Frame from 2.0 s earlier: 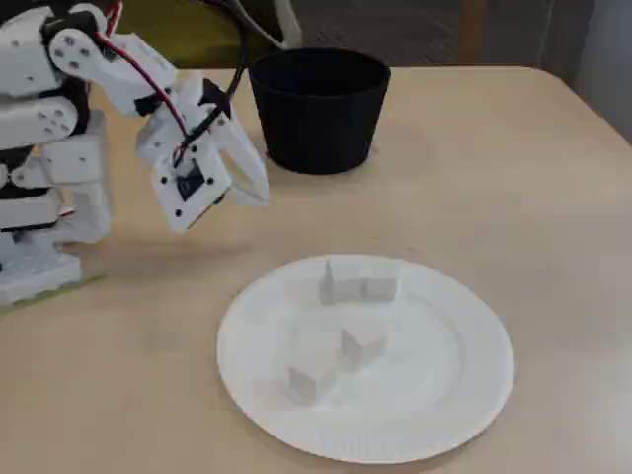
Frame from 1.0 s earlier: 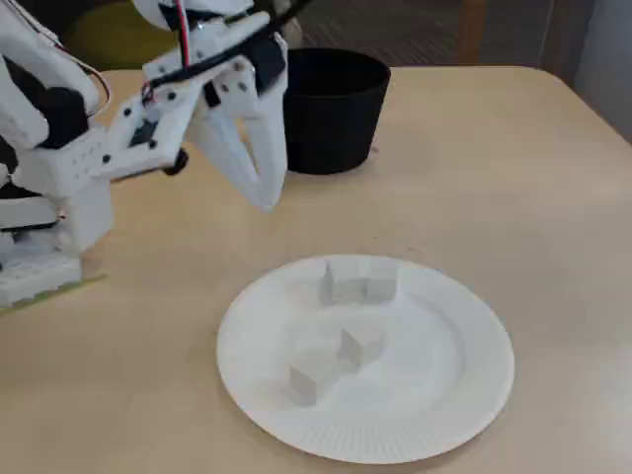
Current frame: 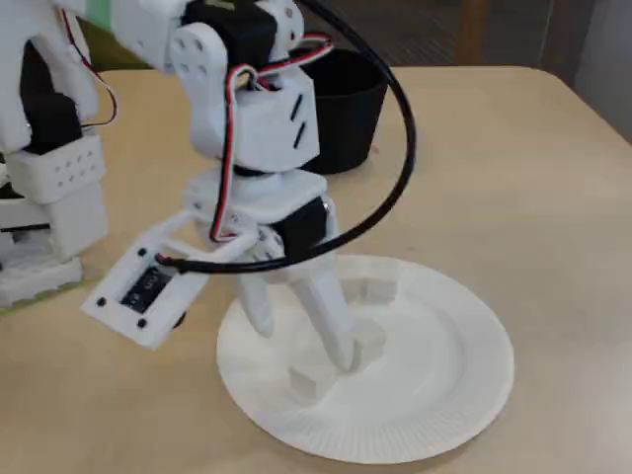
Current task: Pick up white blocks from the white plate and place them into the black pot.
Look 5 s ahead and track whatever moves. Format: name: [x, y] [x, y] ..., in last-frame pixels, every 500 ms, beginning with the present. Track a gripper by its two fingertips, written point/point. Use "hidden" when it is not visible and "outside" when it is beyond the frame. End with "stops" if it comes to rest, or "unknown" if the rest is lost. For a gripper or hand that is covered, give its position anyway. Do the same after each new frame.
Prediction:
white block: [313, 375] [364, 275] [415, 175] [449, 27] hidden hidden hidden hidden hidden hidden hidden
gripper: [268, 335]/[338, 368] [294, 368]/[350, 392] [338, 376]/[360, 383] [446, 40]/[464, 19] [328, 10]/outside [324, 44]/[332, 26] [313, 81]/[314, 79] [300, 161]/[300, 161] [298, 245]/[336, 269] [313, 296]/[373, 336] [329, 327]/[375, 358]

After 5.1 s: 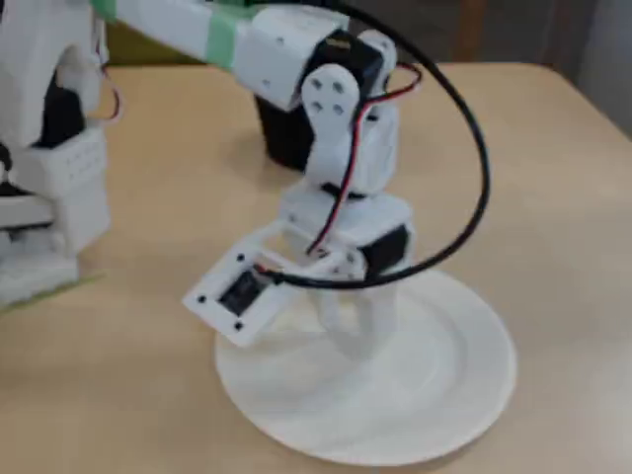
white block: [354, 336] [437, 251] hidden hidden [343, 103] hidden hidden hidden hidden hidden hidden
gripper: [332, 334]/[364, 355] [436, 258]/[461, 257] outside [325, 28]/[333, 11] [309, 60]/[331, 16] [321, 74]/[321, 73] [324, 169]/[324, 169] [335, 187]/[335, 187] [319, 220]/[319, 220] [330, 239]/[343, 256] [307, 234]/[323, 278]

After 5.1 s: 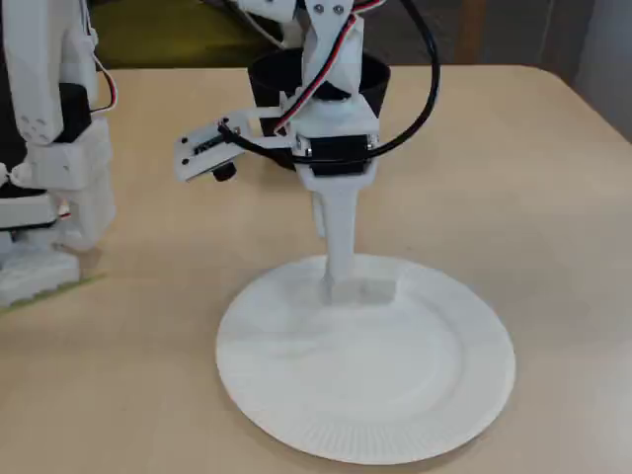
white block: [345, 280] [345, 282] [348, 282] [361, 281] [494, 155] [405, 38] [335, 30] [304, 37] hidden hidden hidden
white block: [382, 280] [382, 280] [383, 281] [388, 282] [403, 302] stops
gripper: [305, 236]/[319, 280] [310, 253]/[321, 293] [325, 277]/[331, 307] [337, 284]/[343, 299] [520, 158]/[546, 149] [392, 35]/[403, 21] [304, 38]/[311, 28] [313, 57]/[320, 46] [351, 74]/[352, 73] [355, 215]/[355, 215] [365, 259]/[434, 277]

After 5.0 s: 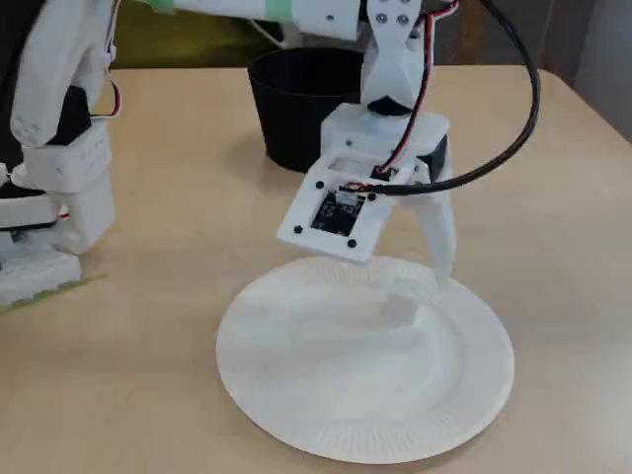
white block: [403, 302] [401, 302] [399, 301] [475, 167] [574, 1] hidden hidden hidden hidden hidden hidden
gripper: [365, 259]/[434, 277] [375, 290]/[450, 311] [385, 307]/[421, 318] [421, 300]/[444, 303] outside outside [321, 51]/[329, 35] [328, 39]/[339, 16] outside [256, 170]/[256, 170] [245, 214]/[248, 211]

